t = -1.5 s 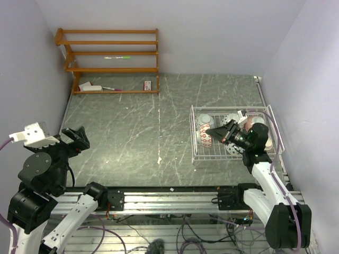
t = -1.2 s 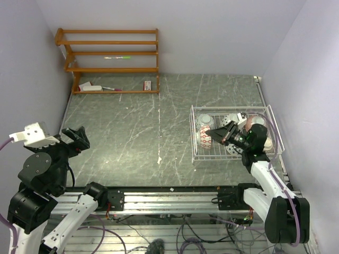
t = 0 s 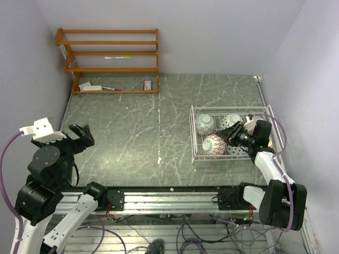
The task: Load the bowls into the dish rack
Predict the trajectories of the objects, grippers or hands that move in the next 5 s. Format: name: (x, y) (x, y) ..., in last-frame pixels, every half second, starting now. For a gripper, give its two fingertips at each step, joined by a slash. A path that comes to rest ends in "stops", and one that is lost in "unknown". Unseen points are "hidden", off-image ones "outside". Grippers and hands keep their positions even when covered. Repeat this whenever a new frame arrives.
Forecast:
robot's right gripper: (216, 133)/(218, 135) (220, 134)/(224, 137) (222, 133)/(227, 136) (216, 135)/(221, 137) (211, 130)/(222, 134) (202, 139)/(221, 140) (208, 144)/(226, 145) (212, 140)/(222, 140) (213, 130)/(218, 130) (208, 136)/(224, 137) (207, 142)/(225, 142)

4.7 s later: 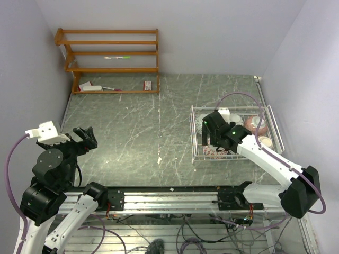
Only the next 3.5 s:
red and white patterned bowl: (216, 147) (216, 147) (216, 147) (214, 145) (211, 147) (209, 146) stops
robot's left gripper: (68, 134)/(90, 127) (67, 134)/(90, 128) (67, 134)/(89, 128) (67, 134)/(89, 128) (67, 135)/(89, 128) (67, 135)/(89, 128) (75, 132)/(97, 126) (84, 128)/(106, 124)
robot's right gripper: (207, 140)/(226, 140) (210, 141)/(223, 141) (212, 141)/(222, 141) (211, 137)/(221, 137) (209, 139)/(218, 139) (204, 138)/(216, 139) (201, 132)/(221, 133) (200, 122)/(220, 124)

